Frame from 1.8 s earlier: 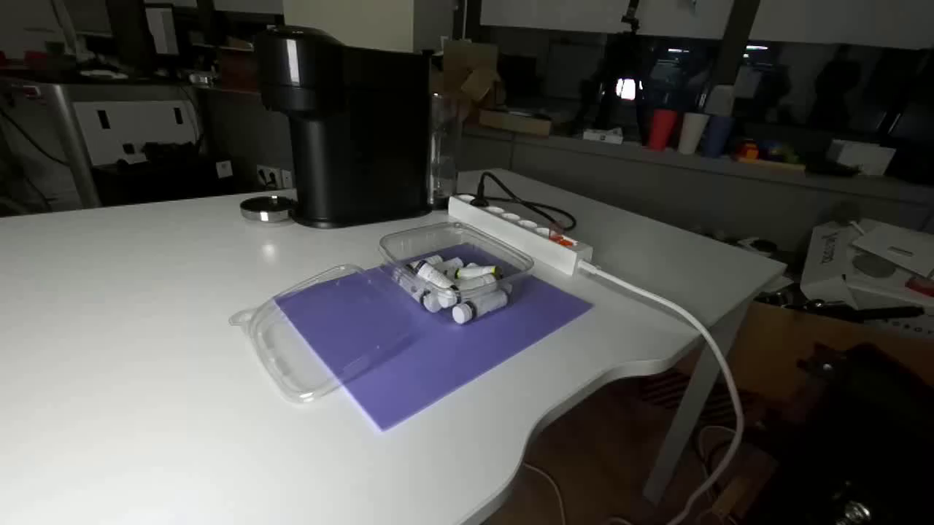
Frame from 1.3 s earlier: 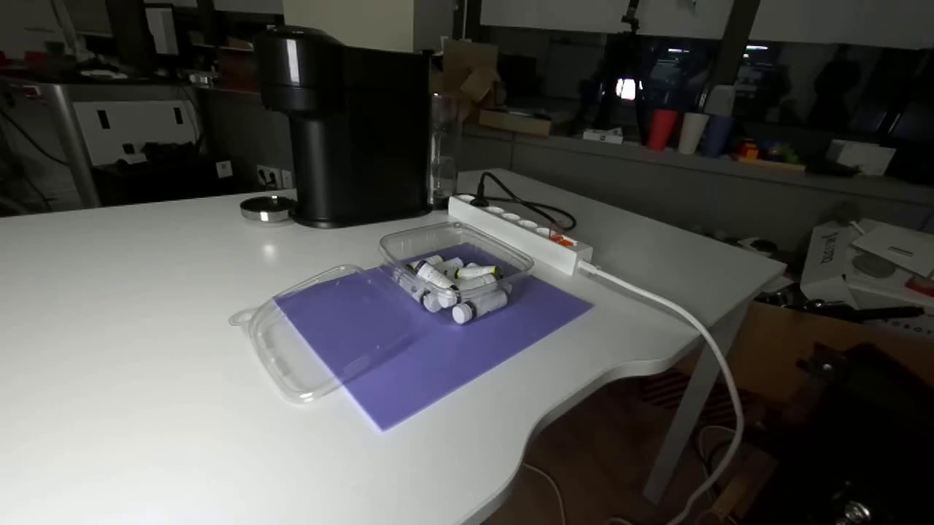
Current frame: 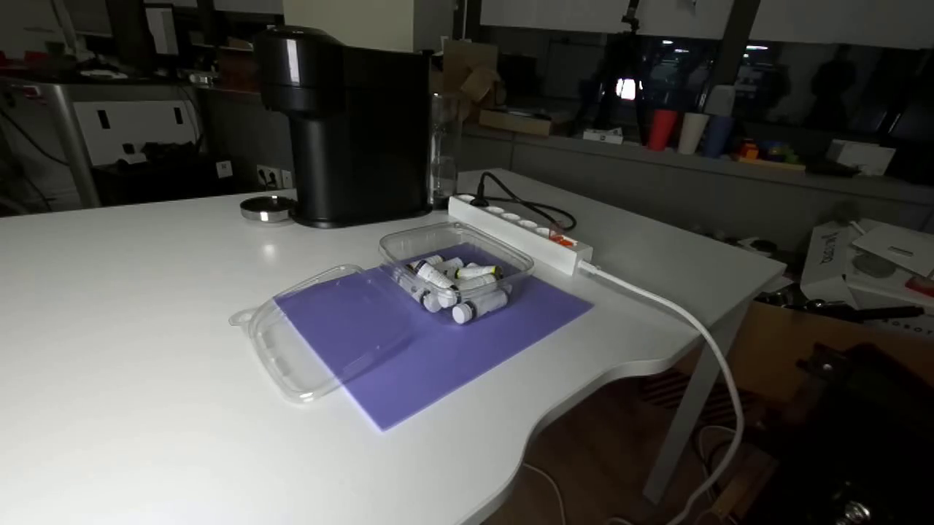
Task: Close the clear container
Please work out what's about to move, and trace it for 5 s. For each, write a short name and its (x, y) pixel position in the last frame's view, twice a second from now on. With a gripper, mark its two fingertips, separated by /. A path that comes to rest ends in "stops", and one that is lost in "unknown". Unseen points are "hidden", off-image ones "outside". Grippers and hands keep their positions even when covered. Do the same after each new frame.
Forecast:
gripper: outside (503, 39)/(449, 60) (481, 50)/(427, 75) (478, 139)/(446, 177) (485, 218)/(496, 265) (482, 213)/(504, 261) (412, 225)/(445, 278) (396, 241)/(429, 295) (377, 245)/(403, 306) (377, 283)/(397, 349) (376, 304)/(402, 367)

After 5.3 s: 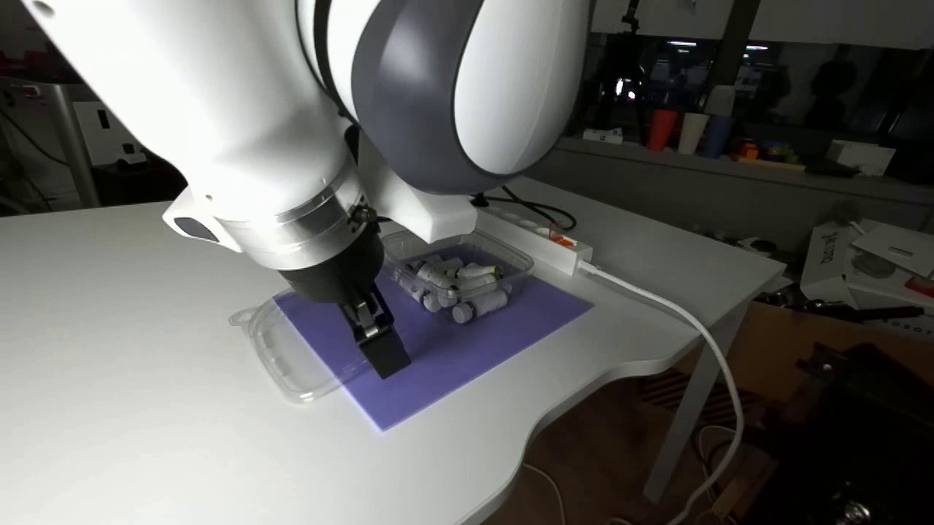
clear hinged plastic container: (388, 302) (388, 299) (387, 293) (387, 286) (389, 275) (391, 267) (394, 262) (405, 249) (423, 240) (444, 243) (457, 263)
gripper: (364, 298)/(396, 359) (343, 291)/(380, 353) (335, 277)/(366, 346) (340, 256)/(354, 332) (342, 225)/(342, 303) (342, 201)/(341, 280) (341, 199)/(340, 278) (337, 143)/(337, 225) (362, 98)/(355, 184) (440, 112)/(422, 191) (506, 144)/(474, 210)

